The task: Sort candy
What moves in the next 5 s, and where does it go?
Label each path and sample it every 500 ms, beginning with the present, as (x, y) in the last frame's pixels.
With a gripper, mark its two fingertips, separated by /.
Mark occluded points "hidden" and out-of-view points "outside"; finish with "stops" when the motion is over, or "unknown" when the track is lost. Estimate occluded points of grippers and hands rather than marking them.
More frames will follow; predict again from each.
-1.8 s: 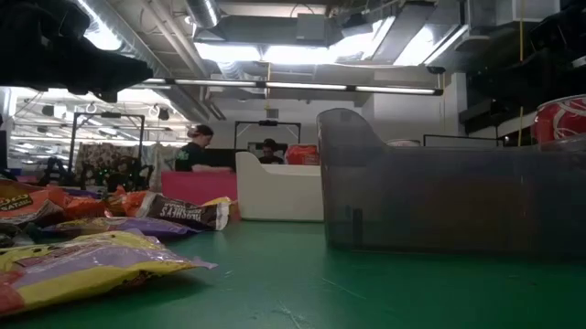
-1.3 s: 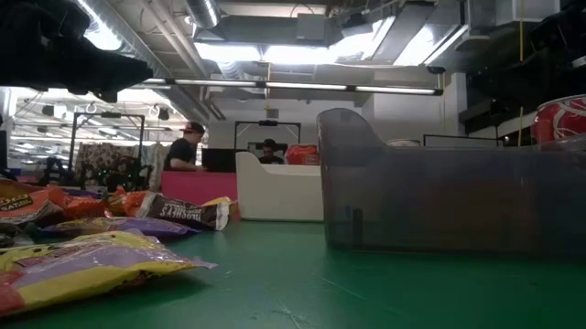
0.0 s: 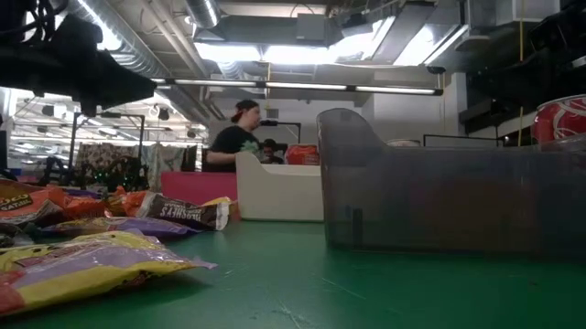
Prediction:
small orange and yellow candy: hidden hidden hidden hidden hidden hidden hidden (213, 113) (208, 130) hidden hidden
robot's left gripper: (153, 93)/(155, 86) (154, 125)/(161, 118) (149, 164)/(157, 162) (138, 196)/(146, 197) (133, 211)/(137, 211) (147, 199)/(147, 199) (191, 143)/(191, 143) (205, 113)/(205, 113) (201, 137)/(202, 137) (201, 134)/(210, 132) (224, 115)/(228, 107)

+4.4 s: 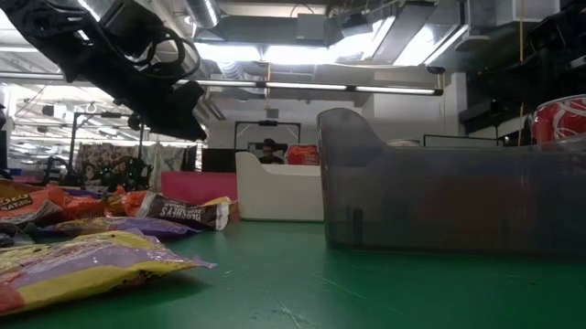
small red candy: hidden hidden hidden hidden hidden hidden hidden hidden hidden (223, 90) (263, 89)
robot's left gripper: (198, 137)/(206, 136) (223, 118)/(228, 111) (203, 129)/(205, 116) (134, 181)/(143, 165) (115, 195)/(127, 182) (106, 205)/(119, 196) (100, 220)/(113, 216) (107, 214)/(108, 214) (131, 184)/(131, 184) (222, 79)/(222, 79) (265, 89)/(265, 89)

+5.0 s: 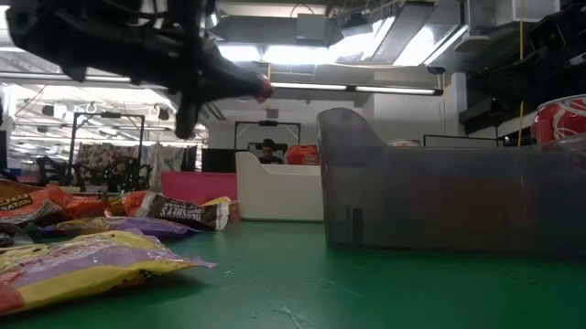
yellow candy packet: (218, 207) (218, 207) (218, 207) (218, 207) (218, 207) (218, 207) (218, 207) (217, 206) (216, 205) (213, 194) (206, 143)
robot's left gripper: (265, 89)/(265, 89) (297, 88)/(298, 86) (290, 113)/(296, 104) (275, 75)/(280, 67) (253, 106)/(259, 99) (204, 164)/(207, 161) (189, 212)/(191, 213) (201, 208)/(203, 207) (193, 227)/(194, 228) (188, 213)/(188, 213) (199, 139)/(199, 139)
robot's right gripper: (474, 80)/(473, 80) (474, 79)/(474, 79) (474, 79)/(474, 80) (474, 83)/(474, 83) (474, 83)/(474, 83) (471, 84)/(471, 84) (470, 84)/(469, 84) (469, 84)/(469, 84) (468, 84)/(468, 84) (467, 77)/(467, 78) (465, 53)/(465, 53)

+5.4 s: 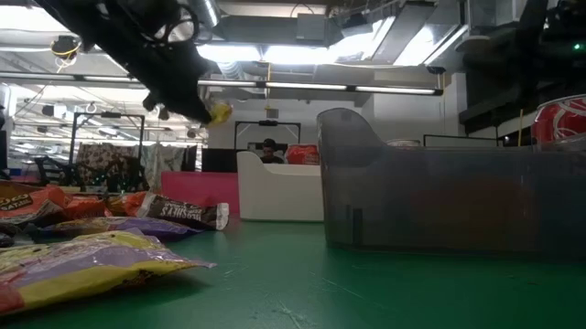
yellow candy packet: (218, 113) (215, 141) hidden hidden hidden hidden hidden hidden hidden hidden hidden
robot's left gripper: (210, 121)/(210, 121) (206, 146)/(207, 146) (215, 142)/(221, 141) (224, 130)/(229, 129) stops
robot's right gripper: (468, 56)/(468, 61) (470, 43)/(474, 60) (457, 49)/(472, 54) (445, 61)/(459, 67) (430, 134)/(443, 140) (429, 176)/(444, 182) (430, 190)/(445, 195) (433, 195)/(447, 198) (434, 207)/(448, 208) (435, 213)/(447, 212) (441, 213)/(443, 213)

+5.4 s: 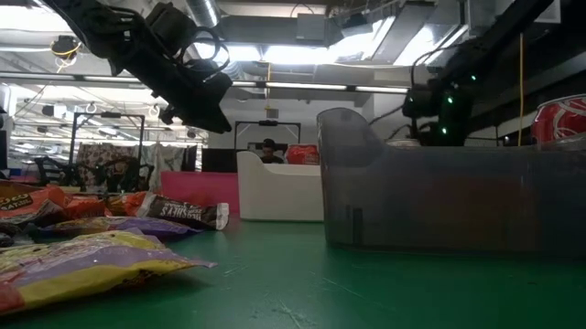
purple and yellow candy packet: (81, 196) (81, 196) (81, 196) (81, 196) (81, 196) (81, 196) (81, 196) (88, 192) (95, 189) (131, 173) (210, 136)
robot's left gripper: (225, 130)/(230, 129) (225, 131)/(230, 129) (227, 130)/(232, 128) (231, 117)/(236, 116) (181, 145)/(186, 139) (121, 170)/(125, 166) (108, 194)/(111, 194) (96, 218)/(97, 221) (110, 218)/(110, 218) (159, 173)/(159, 173) (220, 134)/(220, 134)
robot's right gripper: (438, 192)/(438, 192) (393, 150)/(393, 150) (371, 141)/(371, 141) (369, 142)/(372, 143) (369, 142)/(374, 145) (369, 143)/(375, 145) (394, 133)/(398, 134) (425, 124)/(428, 127) (450, 150)/(454, 153) (451, 158)/(455, 160) (443, 156)/(448, 158)

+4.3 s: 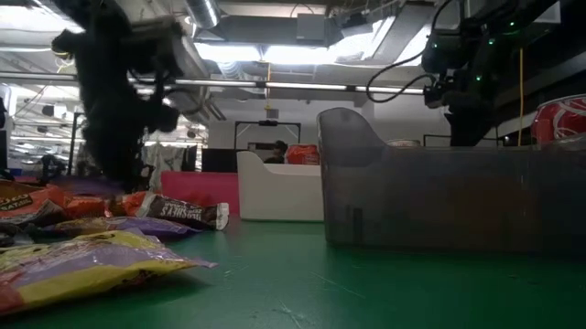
purple and yellow candy packet: (99, 187) (178, 151) (204, 141) hidden hidden hidden hidden hidden hidden hidden hidden
robot's left gripper: (129, 198)/(129, 198) (204, 144)/(204, 144) (212, 138)/(212, 138) (206, 139)/(212, 140) (211, 139)/(217, 140) (211, 139)/(217, 140) (211, 139)/(217, 139) (211, 139)/(217, 139) (211, 139)/(217, 140) (213, 139)/(219, 139) (227, 139)/(230, 136)
robot's right gripper: (455, 159)/(459, 161) (443, 156)/(448, 158) (443, 156)/(448, 158) (443, 156)/(449, 158) (462, 182)/(472, 184) (463, 199)/(475, 201) (463, 200)/(464, 200) (456, 188)/(456, 188) (413, 136)/(413, 136) (381, 142)/(381, 142) (379, 150)/(379, 151)

